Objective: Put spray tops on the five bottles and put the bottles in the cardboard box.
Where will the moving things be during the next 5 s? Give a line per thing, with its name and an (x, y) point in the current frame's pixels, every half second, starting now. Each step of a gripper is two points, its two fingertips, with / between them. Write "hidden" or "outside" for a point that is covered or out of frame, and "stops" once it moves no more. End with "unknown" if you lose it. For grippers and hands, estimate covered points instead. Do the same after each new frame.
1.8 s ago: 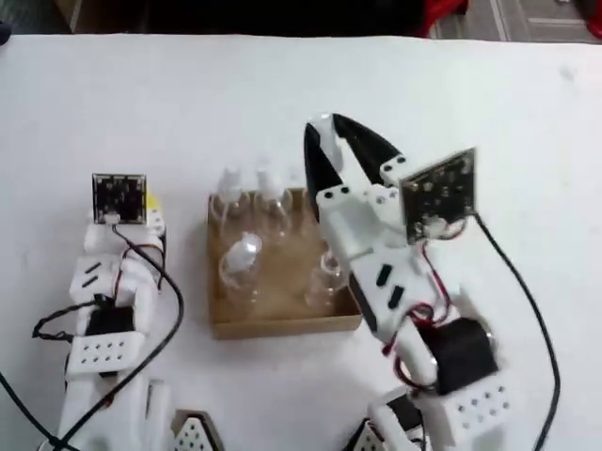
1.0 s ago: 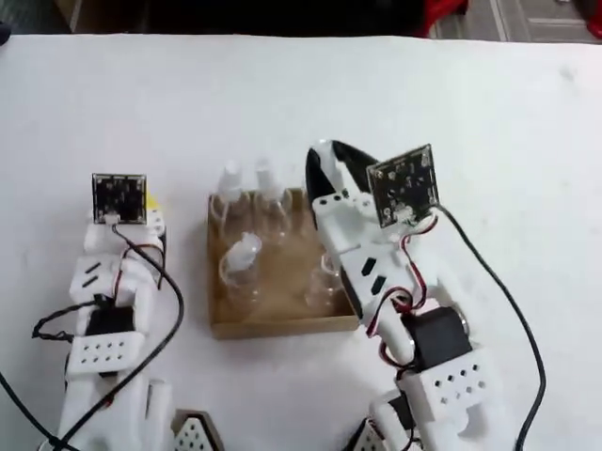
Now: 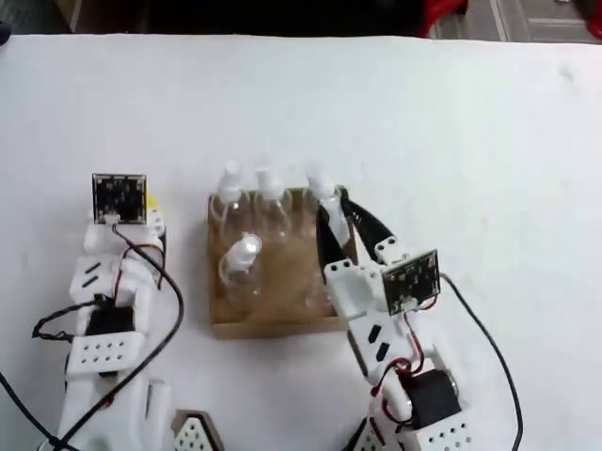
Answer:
white spray top with tube: (335, 218) (288, 220) (248, 228) (233, 256) (233, 256) (233, 256) (233, 256) (233, 256) hidden hidden hidden
clear plastic bottle: (325, 281) (309, 275) (296, 272) (290, 281) (290, 281) (290, 281) (290, 281) (290, 281) (290, 281) hidden hidden
clear bottle with spray top: (241, 272) (241, 272) (241, 272) (241, 272) (241, 272) (241, 272) (241, 272) (238, 268) (232, 276) (233, 269) (233, 262)
right gripper: (321, 205)/(341, 195) (317, 213)/(350, 198) (313, 220)/(357, 200) (309, 227)/(352, 207) (285, 252)/(325, 230) (280, 268)/(317, 237) (275, 285)/(309, 244) (273, 282)/(309, 244) (281, 288)/(314, 251) stops

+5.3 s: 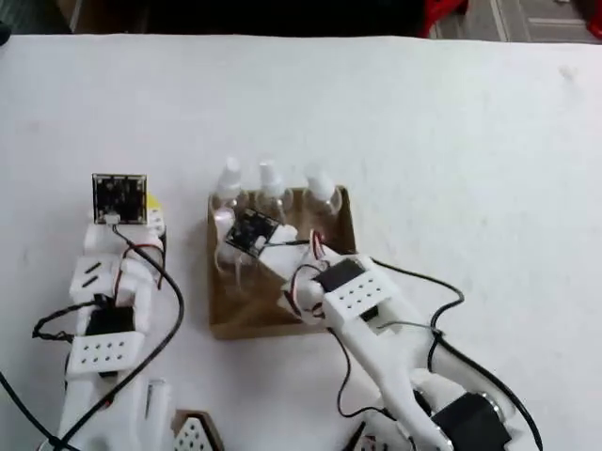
white spray top with tube: hidden hidden (237, 236) (219, 238) (207, 236) (205, 232) (199, 225) (195, 218) (230, 183) (288, 129) (352, 98)
clear plastic bottle: hidden hidden hidden (295, 263) (296, 264) (297, 265) (297, 263) (296, 260) (327, 247) (378, 227) (428, 218)
right gripper: (287, 288)/(317, 254) (287, 288)/(318, 253) (289, 285)/(320, 249) (291, 284)/(321, 248) (292, 286)/(321, 249) (291, 286)/(322, 250) (289, 283)/(322, 248) (287, 279)/(321, 244) (312, 262)/(352, 234) (356, 236)/(404, 219) (399, 223)/(454, 216)

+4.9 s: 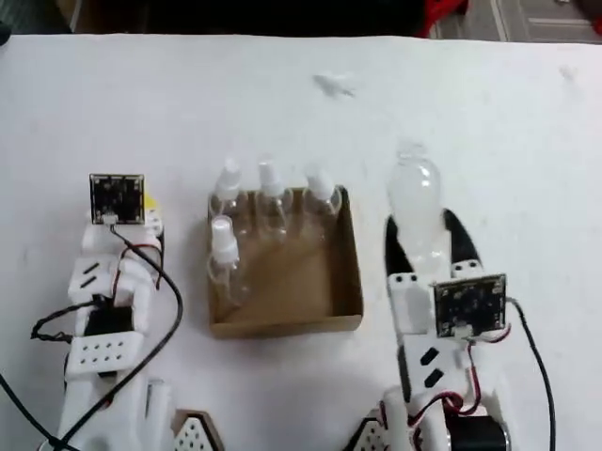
white spray top with tube: (335, 86) (420, 150) (425, 194) (422, 207) (433, 208) stops
clear plastic bottle: (420, 210) (461, 247) hidden (522, 329) (525, 342) hidden hidden hidden hidden hidden hidden
right gripper: (390, 215)/(445, 208) (433, 255)/(489, 249) (450, 290)/(503, 278) (471, 332)/(529, 311) (482, 348)/(545, 304) (484, 318)/(548, 278) (491, 284)/(554, 268) (492, 304)/(548, 289) (489, 312)/(540, 303) (488, 318)/(540, 311) (490, 317)/(539, 312)

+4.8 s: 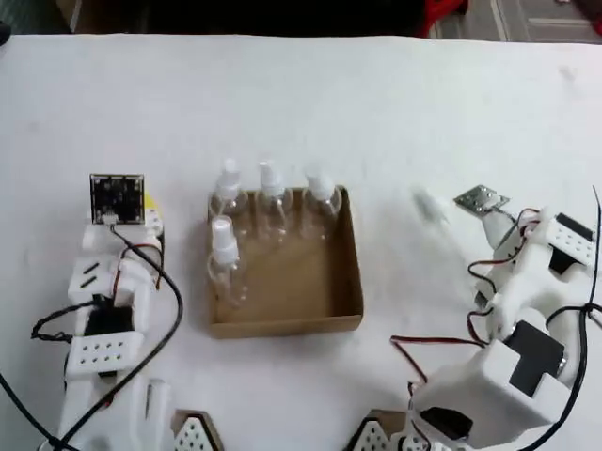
clear plastic bottle: hidden hidden (510, 362) (503, 350) (504, 357) (504, 356) (497, 333) (493, 332) (496, 345) (493, 348) (473, 351)
right gripper: (485, 319)/(536, 315) (498, 315)/(544, 308) (524, 296)/(566, 284) (494, 334)/(532, 299) (494, 361)/(519, 312) (490, 378)/(504, 320) (473, 360)/(481, 303) (464, 357)/(466, 291) (453, 363)/(454, 305) (448, 358)/(455, 324) (437, 336)/(455, 313)

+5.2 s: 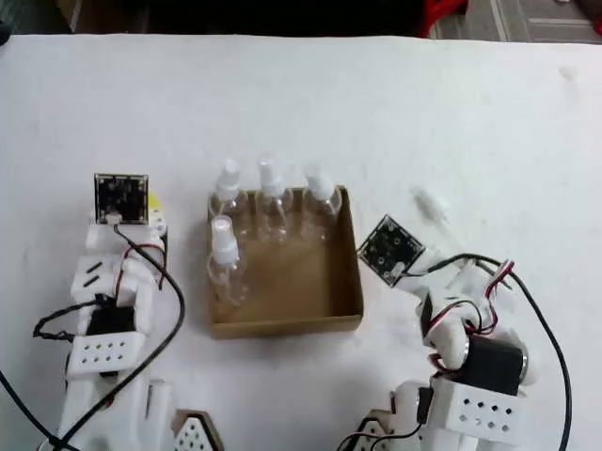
clear plastic bottle: (473, 351) (461, 351) (454, 348) (451, 343) hidden hidden hidden (322, 267) (313, 266) (311, 261) (312, 255)
right gripper: (432, 323)/(453, 304) (419, 334)/(434, 310) (416, 344)/(426, 318) (417, 338)/(430, 314) (401, 300)/(420, 279) (370, 265)/(392, 249) (341, 252)/(361, 239) (312, 239)/(330, 228) (295, 243)/(312, 231) (291, 247)/(316, 227) (302, 241)/(349, 210)

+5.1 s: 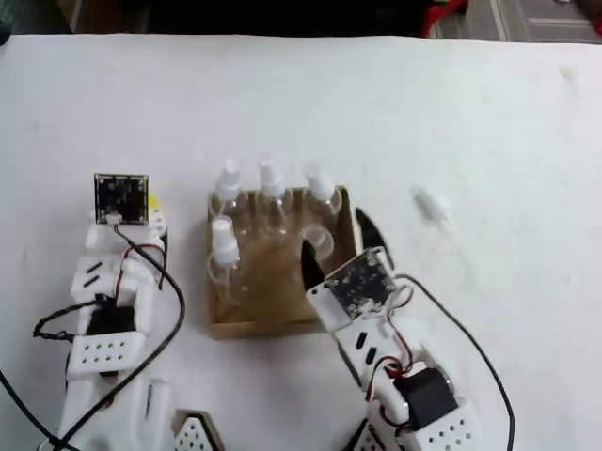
white spray top with tube: (433, 208) hidden hidden hidden hidden hidden hidden (390, 182) (347, 196) (308, 192) (308, 193)
right gripper: (305, 240)/(357, 207) (343, 223)/(388, 199) (381, 206)/(420, 191) (414, 194)/(445, 187) (422, 203)/(443, 196) (449, 148)/(469, 142) (429, 117)/(456, 113) (372, 172)/(400, 163) (331, 192)/(357, 178) (292, 186)/(314, 172) (293, 187)/(314, 174)

